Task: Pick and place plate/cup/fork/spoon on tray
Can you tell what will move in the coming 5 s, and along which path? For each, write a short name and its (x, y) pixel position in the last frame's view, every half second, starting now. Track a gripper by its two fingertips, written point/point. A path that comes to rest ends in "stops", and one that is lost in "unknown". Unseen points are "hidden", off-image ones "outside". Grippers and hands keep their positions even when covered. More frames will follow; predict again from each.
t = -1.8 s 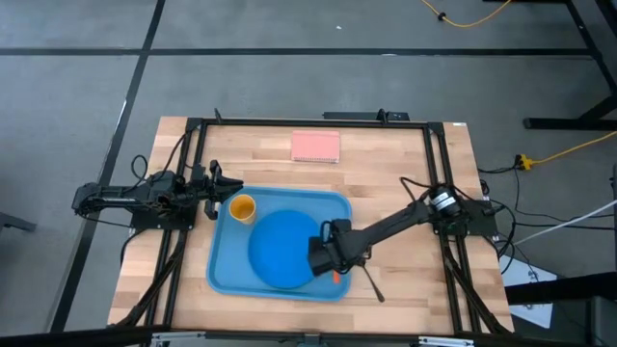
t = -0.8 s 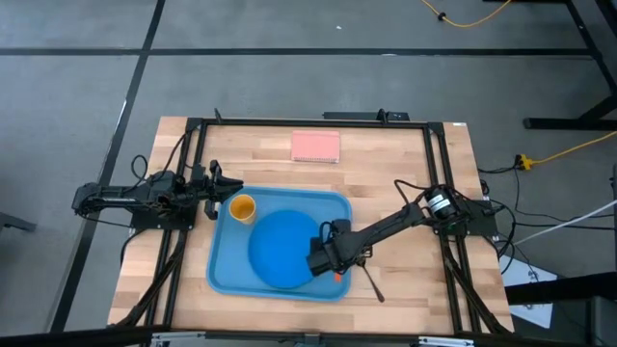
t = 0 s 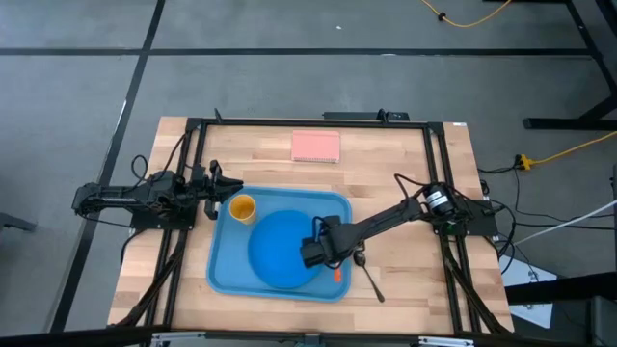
blue plate: (286, 249) (281, 249) (276, 249) stops
robot's right gripper: (329, 245)/(332, 245) (321, 245)/(325, 244) (315, 241)/(318, 240) (318, 241)/(321, 240) (339, 248)/(342, 247) (365, 280)/(373, 276) (374, 279)/(383, 274) (367, 282)/(376, 278) (365, 276)/(373, 271) (365, 277)/(369, 274) (363, 263)/(363, 263)

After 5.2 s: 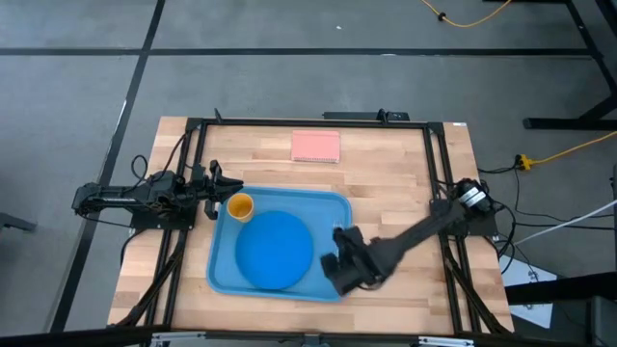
robot's right gripper: (344, 253)/(344, 253) (321, 247)/(321, 247) stops

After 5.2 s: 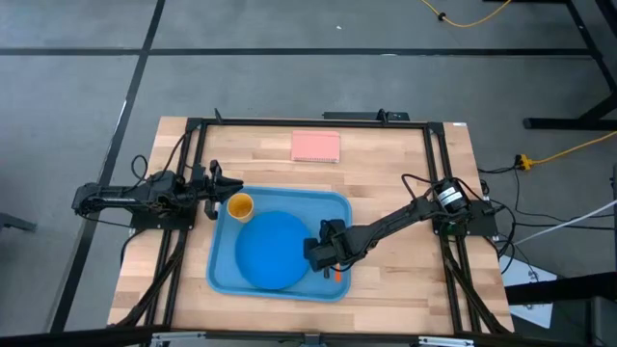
robot's right gripper: (324, 249)/(325, 249) (324, 249)/(326, 249) (324, 249)/(326, 249) (324, 249)/(326, 249) (321, 249)/(327, 249) (320, 249)/(326, 249) (318, 250)/(324, 248) (324, 246)/(329, 242) (335, 233)/(339, 227) (345, 231)/(349, 226) (356, 218)/(358, 212)

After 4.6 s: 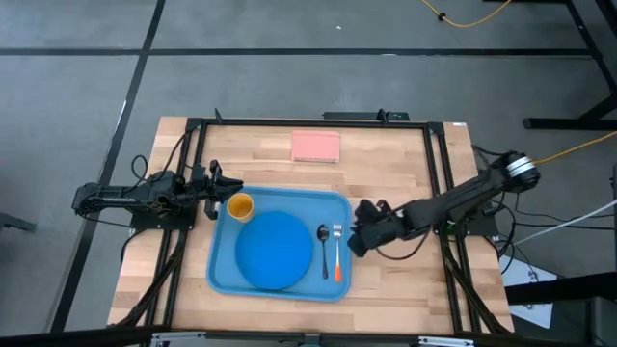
robot's right gripper: (349, 230)/(352, 225) (357, 210)/(359, 205) (363, 210)/(363, 204) (370, 212)/(369, 206) (381, 212)/(381, 205) (388, 209)/(387, 202) stops

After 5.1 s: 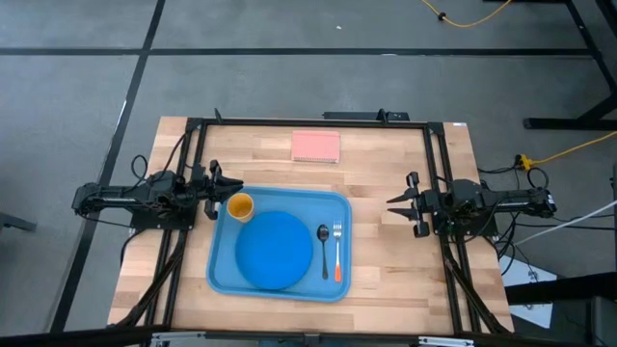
robot's left gripper: (243, 182)/(243, 185) (243, 182)/(243, 185) (243, 182)/(243, 185) (243, 182)/(243, 185) (243, 182)/(243, 185) (242, 196)/(242, 200) (244, 205)/(243, 209) (245, 200)/(245, 204) stops

